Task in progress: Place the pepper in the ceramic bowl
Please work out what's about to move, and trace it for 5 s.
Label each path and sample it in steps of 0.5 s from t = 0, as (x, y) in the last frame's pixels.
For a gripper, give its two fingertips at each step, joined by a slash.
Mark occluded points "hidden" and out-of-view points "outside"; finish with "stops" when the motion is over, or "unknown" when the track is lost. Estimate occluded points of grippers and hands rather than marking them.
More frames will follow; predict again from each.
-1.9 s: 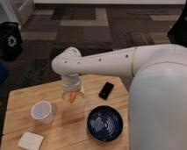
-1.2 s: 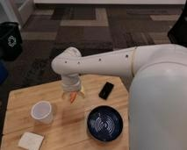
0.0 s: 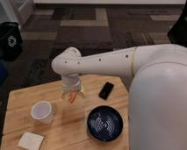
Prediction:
robot's right gripper: (67, 98)/(85, 96) (67, 98)/(85, 96) (67, 98)/(85, 96) (67, 98)/(85, 96) (67, 98)/(85, 96) (68, 97)/(85, 95) (67, 95)/(84, 92) (66, 92)/(83, 89) (68, 91)/(83, 87) (69, 91)/(83, 85) (69, 90)/(83, 84)

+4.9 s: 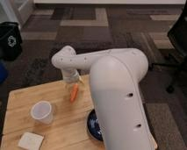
orange pepper: (74, 93) (74, 93) (74, 93) (74, 93) (74, 93) (74, 93) (74, 93) (76, 94) (81, 98) (87, 103) (92, 109)
robot's right gripper: (69, 90)/(83, 84) (70, 90)/(83, 84) (69, 91)/(83, 85) (69, 91)/(83, 85) (69, 92)/(82, 86) (73, 89)/(78, 87) (73, 86)/(74, 86) (76, 86)/(77, 86) (83, 91)/(85, 91) (90, 97)/(91, 97) (98, 100)/(99, 101)

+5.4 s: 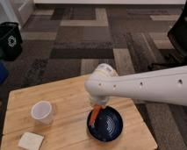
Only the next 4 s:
orange pepper: (95, 114) (99, 116) (104, 119) (104, 121) (102, 123) stops
robot's right gripper: (100, 105)/(101, 106) (106, 110)/(107, 110) (110, 110)/(111, 110) (108, 111)/(110, 112) (106, 112)/(109, 113) (106, 112)/(109, 113) (106, 112)/(109, 113) (107, 112)/(109, 113) (101, 111)/(114, 114)

